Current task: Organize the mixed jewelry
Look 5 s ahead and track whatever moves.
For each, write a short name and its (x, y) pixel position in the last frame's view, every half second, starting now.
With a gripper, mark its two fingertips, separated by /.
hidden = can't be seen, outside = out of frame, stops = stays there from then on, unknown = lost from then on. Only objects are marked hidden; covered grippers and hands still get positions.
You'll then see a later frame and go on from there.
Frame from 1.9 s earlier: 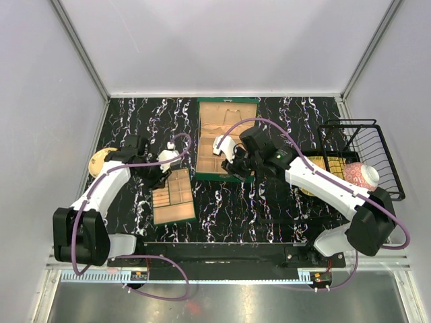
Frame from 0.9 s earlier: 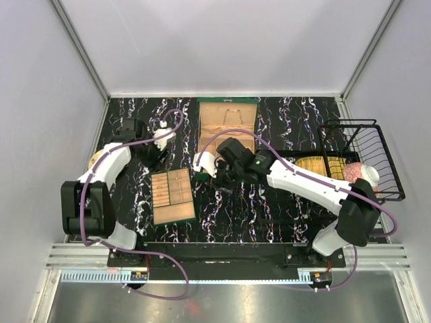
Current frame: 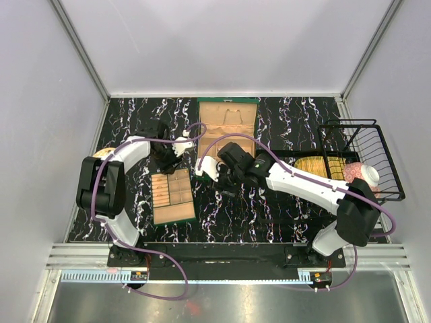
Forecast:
tan compartment jewelry tray: (173, 197) (173, 197) (174, 195) (178, 195) (177, 198) (180, 198) (183, 196) stops
robot's left gripper: (169, 164)/(173, 173) (170, 165)/(173, 173) (172, 169)/(173, 171) (167, 172)/(167, 172) (159, 180)/(159, 180) (161, 184)/(161, 184) (162, 183)/(162, 183) (163, 183)/(163, 183) (164, 184)/(166, 185) (162, 182)/(168, 184) (156, 167)/(164, 170)
robot's right gripper: (220, 192)/(222, 183) (221, 192)/(223, 183) (223, 192)/(224, 183) (224, 191)/(226, 183) (224, 192)/(225, 184) (220, 196)/(222, 188) (218, 201)/(220, 193) (203, 204)/(204, 195) (198, 215)/(200, 206) (196, 218)/(198, 209) (196, 224)/(198, 215)

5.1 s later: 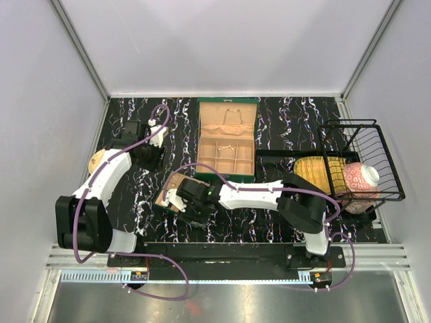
tan compartment jewelry tray: (186, 197) (186, 198) (184, 201) (181, 204) (182, 202) (194, 187) (206, 171) (217, 160) (223, 159) (227, 156) (227, 156)
robot's left gripper: (155, 167)/(162, 170) (150, 166)/(158, 168) (146, 165)/(155, 168) (141, 157)/(149, 159) (141, 157)/(149, 159) (141, 158)/(149, 160) (143, 159)/(151, 162) (145, 160)/(153, 163) stops
robot's right gripper: (196, 225)/(198, 216) (194, 224)/(195, 217) (192, 225)/(192, 225) (196, 226)/(196, 226) (198, 223)/(198, 223) (200, 212)/(200, 212) (220, 186)/(220, 186) (233, 180)/(233, 180) (240, 179)/(240, 179) (244, 173)/(244, 173) (242, 172)/(242, 172)

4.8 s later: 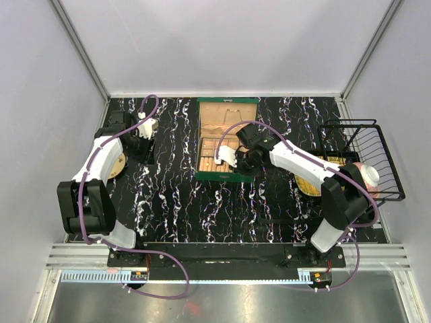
robot's left gripper: (147, 161)/(154, 163) (148, 161)/(155, 163) (148, 159)/(155, 162) (148, 160)/(155, 162) (149, 160)/(155, 163) (149, 160)/(156, 162) (150, 160)/(157, 162) (154, 159)/(160, 161) (172, 127)/(183, 135) (185, 103)/(197, 112) (199, 92)/(208, 102)
robot's right gripper: (243, 174)/(243, 174) (243, 170)/(243, 170) (242, 170)/(242, 170) (241, 171)/(241, 171) (240, 171)/(240, 171) (238, 171)/(238, 167) (238, 169)/(238, 163) (238, 161)/(240, 153) (243, 140)/(255, 125) (248, 124)/(265, 112) (242, 118)/(258, 106)

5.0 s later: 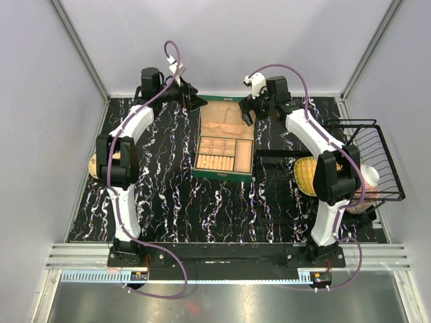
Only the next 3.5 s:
green hinged jewelry box: (226, 138) (225, 147) (224, 154) stops
robot's left gripper: (198, 92)/(207, 102) (203, 109)/(210, 118) (198, 120)/(206, 133) (214, 144)/(224, 161) (214, 148)/(225, 165) (183, 122)/(202, 138) (139, 103)/(164, 107) (136, 103)/(162, 106)
robot's right gripper: (243, 118)/(259, 106) (241, 124)/(256, 113) (248, 130)/(263, 117) (251, 142)/(267, 130) (253, 144)/(270, 132) (262, 129)/(283, 118) (277, 97)/(302, 91) (278, 95)/(304, 89)

